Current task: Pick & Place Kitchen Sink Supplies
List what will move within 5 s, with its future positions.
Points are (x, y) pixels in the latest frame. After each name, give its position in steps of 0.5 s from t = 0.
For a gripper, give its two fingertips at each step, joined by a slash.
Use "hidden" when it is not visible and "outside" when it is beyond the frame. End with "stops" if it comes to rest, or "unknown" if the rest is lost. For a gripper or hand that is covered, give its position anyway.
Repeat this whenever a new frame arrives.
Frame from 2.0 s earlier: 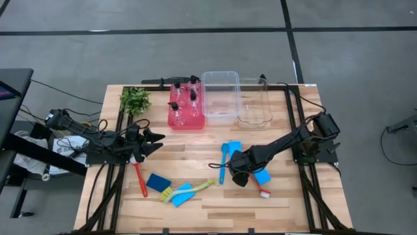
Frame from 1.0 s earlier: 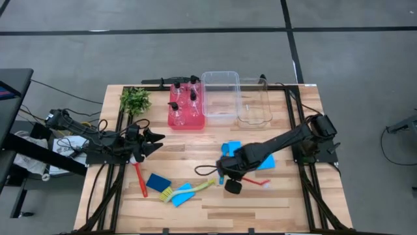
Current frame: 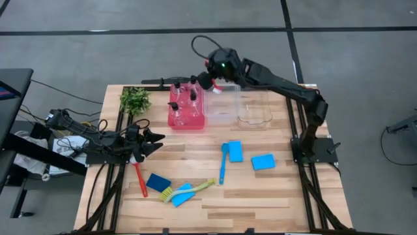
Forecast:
red dish brush: (212, 78) (222, 100) (226, 106) stops
left gripper: (165, 136)/(163, 144) (165, 136)/(163, 144) (165, 138)/(163, 146) (166, 141)/(162, 149) (165, 140)/(162, 152) (167, 142)/(166, 155) (168, 145)/(166, 159) stops
right gripper: (208, 71)/(211, 70) (220, 87)/(223, 87) (216, 95)/(224, 92) (209, 102)/(217, 97) (214, 142)/(222, 136) (212, 180)/(225, 176) (215, 177)/(228, 175) (217, 175)/(227, 173) (218, 174)/(225, 173) (220, 175)/(224, 174) (221, 179)/(225, 178)

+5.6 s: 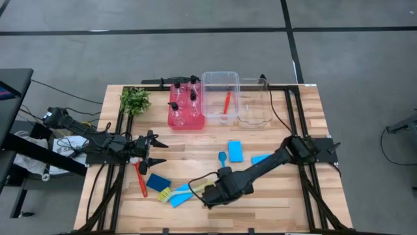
blue dish brush: (223, 171) (214, 157) (200, 140) (200, 130) (200, 119) (199, 108) stops
left gripper: (168, 146)/(166, 160) (168, 146)/(166, 160) (168, 146)/(166, 160) (168, 147)/(166, 160) (168, 148)/(166, 161) (168, 148)/(166, 161) (167, 143)/(166, 154) (166, 137)/(167, 148) (166, 133)/(170, 143) (169, 133)/(173, 143) (170, 141)/(170, 152)
right gripper: (222, 183)/(226, 183) (214, 171)/(217, 171) (201, 158)/(205, 157) (201, 142)/(205, 141) (200, 125)/(205, 124) (199, 109)/(205, 108) (201, 108)/(206, 104) (203, 107)/(208, 100) (218, 102)/(220, 95) (240, 98)/(239, 94) (217, 124)/(215, 120)

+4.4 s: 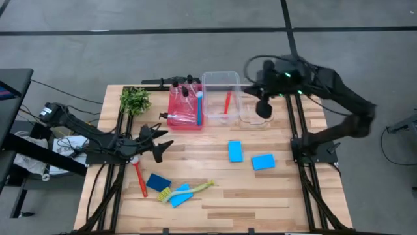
left gripper: (168, 131)/(173, 141) (170, 140)/(170, 152) (175, 125)/(180, 135) (185, 116)/(189, 125) (194, 111)/(195, 119) (194, 110)/(195, 117) (195, 110)/(195, 118) (197, 113)/(197, 120) stops
right gripper: (246, 93)/(244, 89) (220, 121)/(218, 116) (238, 129)/(237, 123) (252, 132)/(250, 126) (260, 133)/(258, 128) stops

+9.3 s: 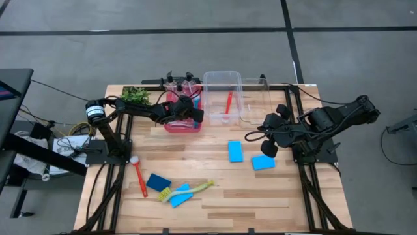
clear pump bottle: (190, 86) (191, 86) (192, 87) (194, 89) (194, 91) stops

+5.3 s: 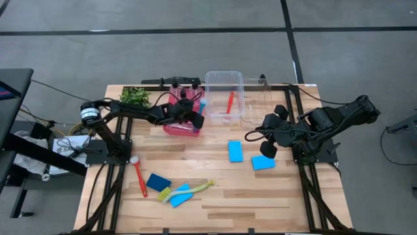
blue dish brush: (199, 115) (200, 116) (200, 117) (201, 115) (201, 112) (198, 109) (198, 108) (198, 106) (198, 94) (203, 85) (212, 96)
left gripper: (198, 116)/(197, 123) (199, 117)/(198, 123) (200, 118)/(199, 122) (200, 116)/(199, 120) (200, 113)/(199, 116) (199, 111)/(198, 114) (198, 110)/(198, 113) (198, 108)/(198, 111) (198, 96)/(199, 100) (203, 87)/(203, 90) (211, 89)/(210, 94)

